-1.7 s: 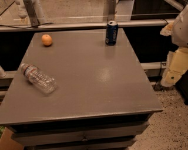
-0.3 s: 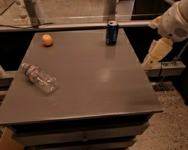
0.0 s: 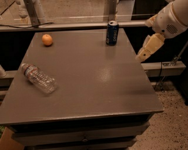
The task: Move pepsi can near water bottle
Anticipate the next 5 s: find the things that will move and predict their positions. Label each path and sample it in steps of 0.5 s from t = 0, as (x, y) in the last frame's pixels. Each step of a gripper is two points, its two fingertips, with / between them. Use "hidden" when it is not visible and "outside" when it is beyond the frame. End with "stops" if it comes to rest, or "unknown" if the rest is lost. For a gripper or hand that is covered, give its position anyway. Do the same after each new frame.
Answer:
blue Pepsi can: (112, 33) (112, 33) (112, 33) (112, 33) (112, 33) (112, 33) (112, 33) (111, 34) (110, 33) (110, 32) (106, 33)
robot gripper with yellow fingers: (138, 59)/(146, 23) (134, 56)/(143, 24) (130, 53)/(140, 25) (126, 51)/(136, 27) (121, 48)/(132, 27) (115, 46)/(127, 27) (108, 45)/(120, 27) (103, 41)/(111, 29) (105, 36)/(109, 30) (105, 35)/(109, 28) (101, 36)/(105, 28)

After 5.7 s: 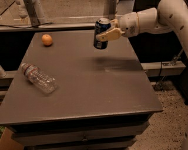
blue Pepsi can: (102, 34) (90, 39) (79, 44) (67, 56) (58, 63) (54, 65) stops
robot gripper with yellow fingers: (97, 37)/(100, 28) (86, 43)/(89, 33) (75, 48)/(77, 37) (63, 61)/(65, 49) (54, 69)/(55, 57) (50, 72)/(51, 59) (49, 73)/(49, 60) (52, 74)/(51, 59) (61, 76)/(57, 55) (70, 78)/(63, 51) (82, 76)/(76, 44)

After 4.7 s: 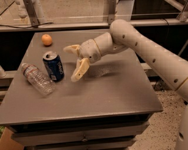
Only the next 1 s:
robot gripper with yellow fingers: (73, 79)/(65, 49) (86, 75)/(81, 42) (98, 70)/(98, 35)

